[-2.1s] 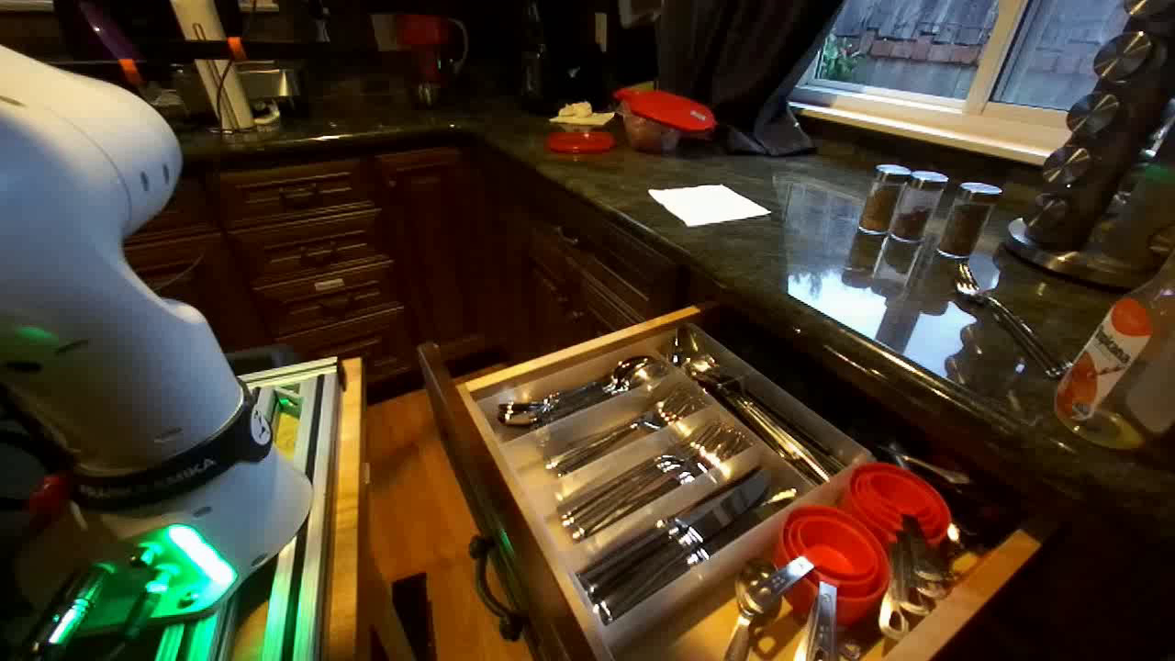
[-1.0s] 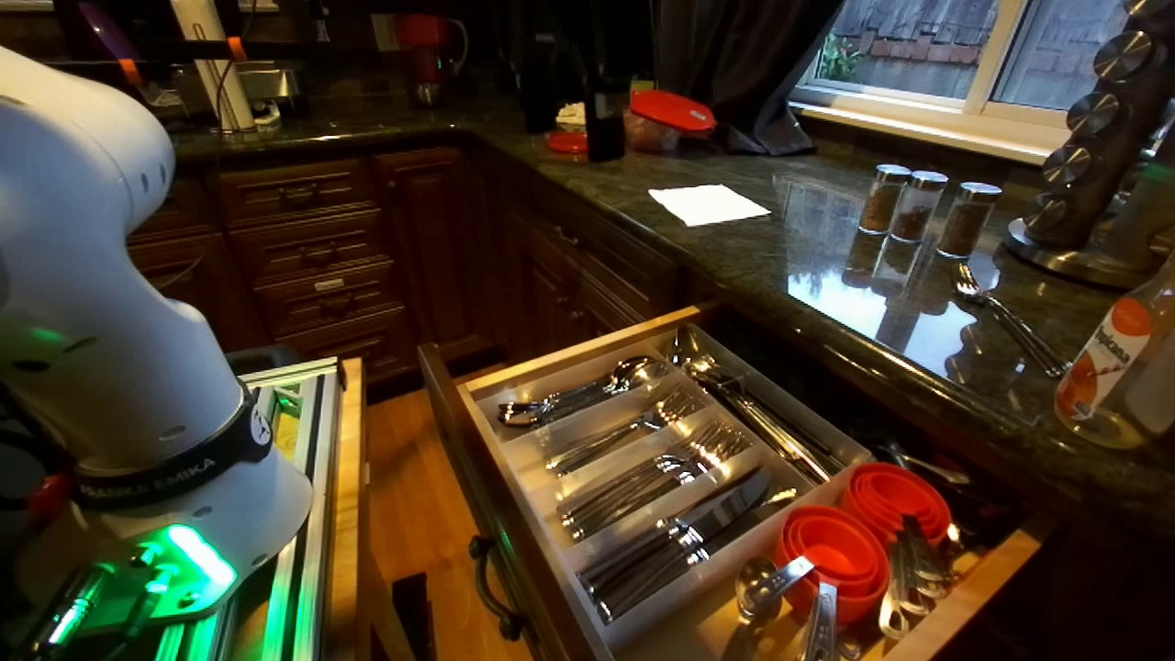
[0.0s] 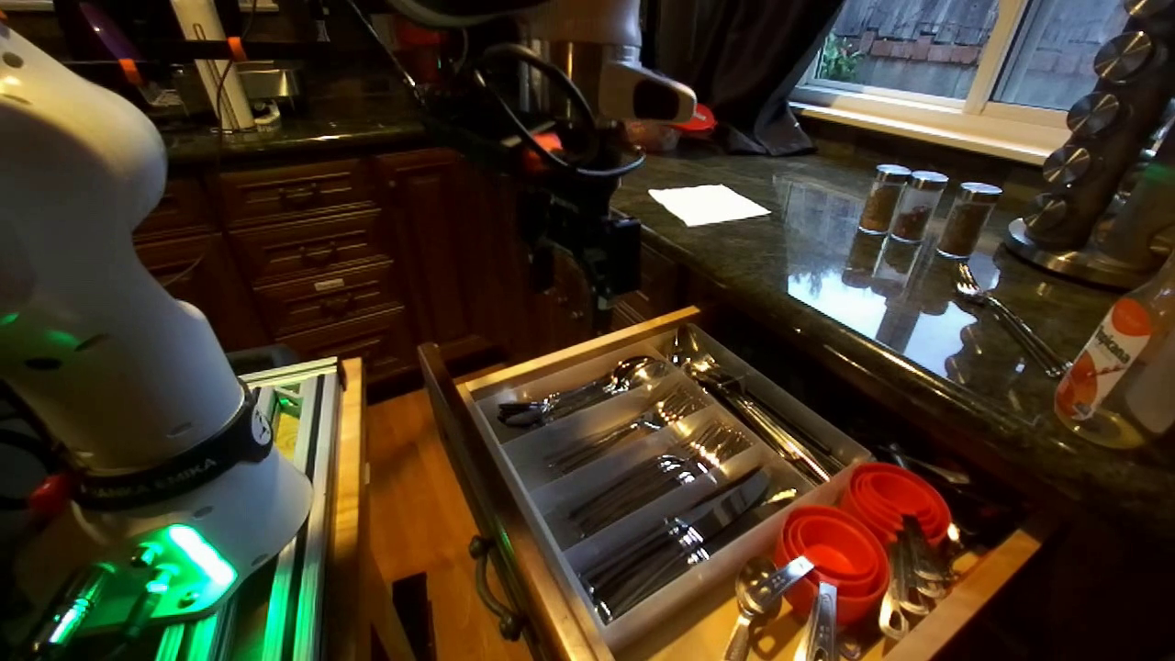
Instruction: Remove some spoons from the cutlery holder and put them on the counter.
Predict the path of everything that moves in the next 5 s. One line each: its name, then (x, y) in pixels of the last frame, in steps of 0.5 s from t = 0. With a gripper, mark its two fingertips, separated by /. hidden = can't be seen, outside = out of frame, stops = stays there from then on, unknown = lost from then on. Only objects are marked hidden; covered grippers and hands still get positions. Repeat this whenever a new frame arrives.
gripper: (599, 328)/(546, 293) (581, 363)/(540, 325) (582, 361)/(542, 322) (588, 360)/(560, 329) (595, 368)/(586, 357) (611, 393)/(601, 381) (615, 397)/(607, 389) (613, 392)/(602, 381) (613, 397)/(606, 389) (620, 400)/(611, 392) (626, 397)/(620, 391)

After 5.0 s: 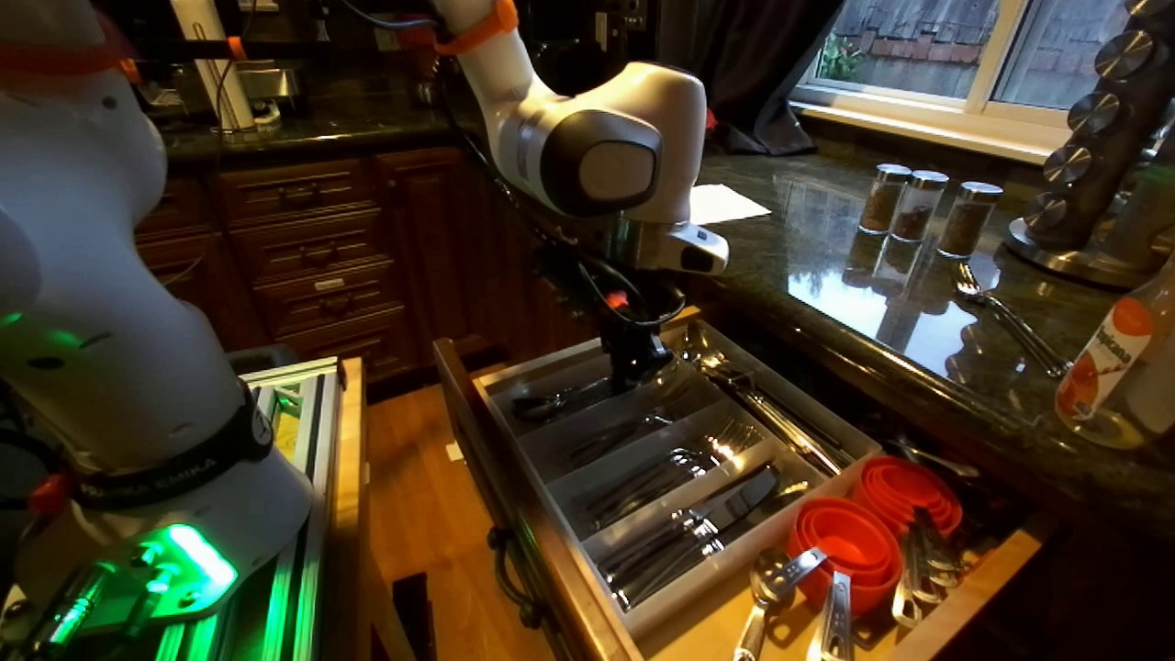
gripper: (626, 397)/(620, 391) (626, 395)/(626, 394) (629, 397)/(621, 388) (630, 397)/(606, 372) (627, 399)/(613, 385) (626, 398)/(615, 387) (625, 397)/(616, 388) stops

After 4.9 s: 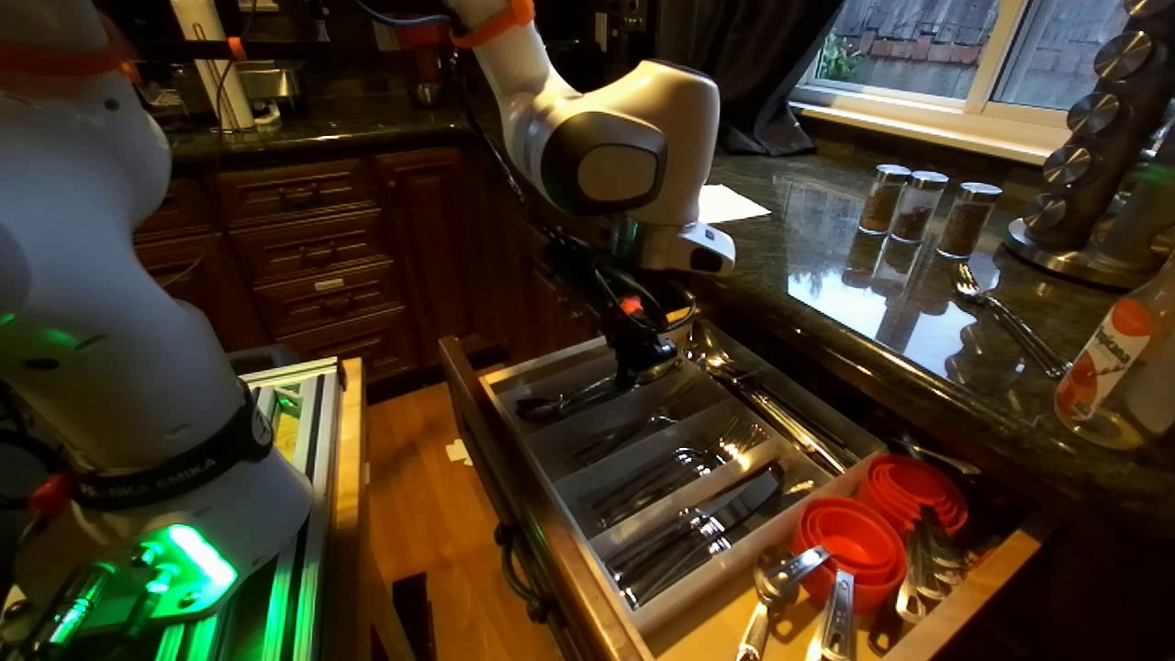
gripper: (625, 385)/(625, 385) (626, 359)/(625, 359) (623, 358)/(620, 355) (621, 383)/(608, 370) (617, 391)/(613, 387) (622, 393)/(615, 387) stops

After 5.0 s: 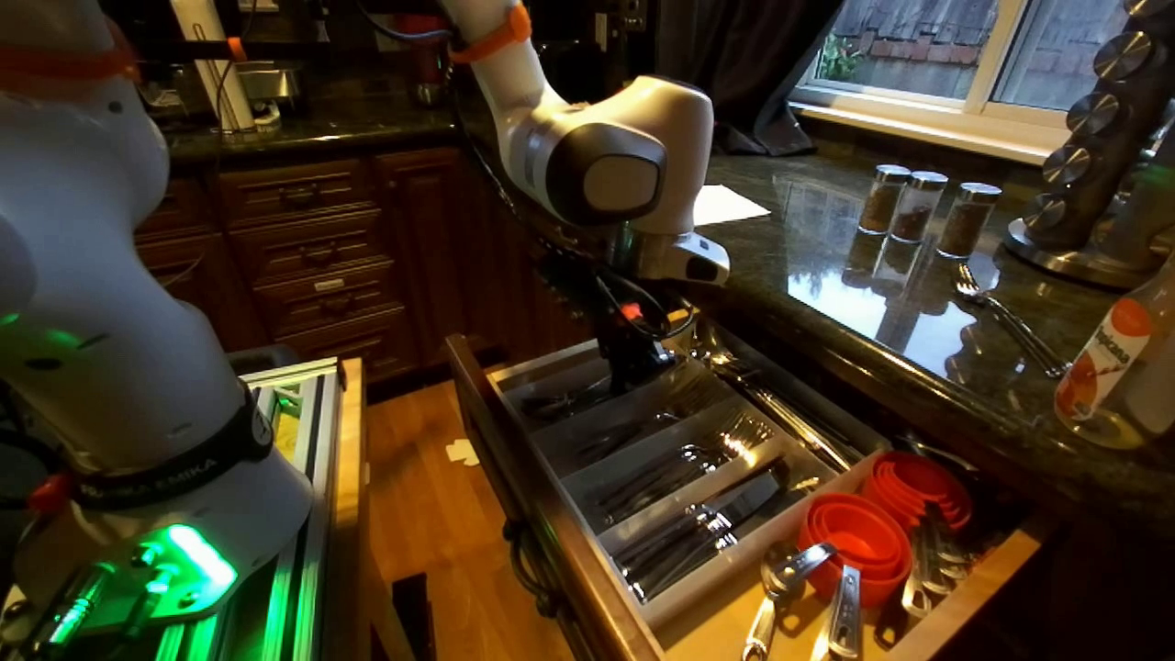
silver spoon: (608, 386) (608, 386) (611, 384) (612, 382) (613, 380) (608, 379) (603, 370) (622, 323) (650, 287) (668, 274) (718, 234)
silver spoon: (606, 389) (606, 389) (609, 388) (610, 386) (611, 384) (606, 383) (601, 374) (620, 327) (648, 291) (666, 278) (716, 238)
gripper: (623, 399)/(619, 395) (623, 398)/(618, 394) (624, 390)/(620, 386) (628, 382)/(623, 379) (627, 381)/(622, 378) (623, 386)/(617, 384) (612, 372)/(605, 371) (624, 327)/(616, 325) (649, 296)/(641, 294) (662, 288)/(654, 287) (731, 231)/(723, 231)

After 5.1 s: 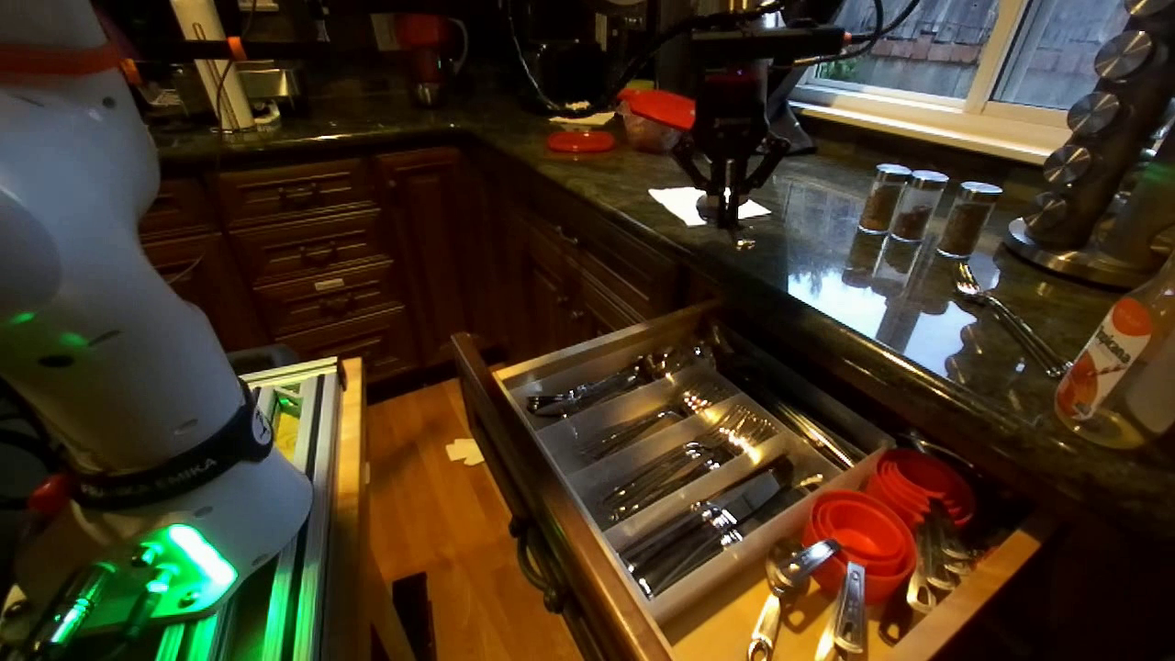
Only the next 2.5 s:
silver spoon: (725, 228) (746, 235) (756, 235) (767, 232) stops
silver spoon: (723, 231) (742, 238) (750, 240) stops
gripper: (733, 229)/(726, 229) (747, 238)/(741, 238) (756, 235)/(751, 235) (775, 232)/(745, 237) (786, 187)/(730, 193) (791, 148)/(719, 153)

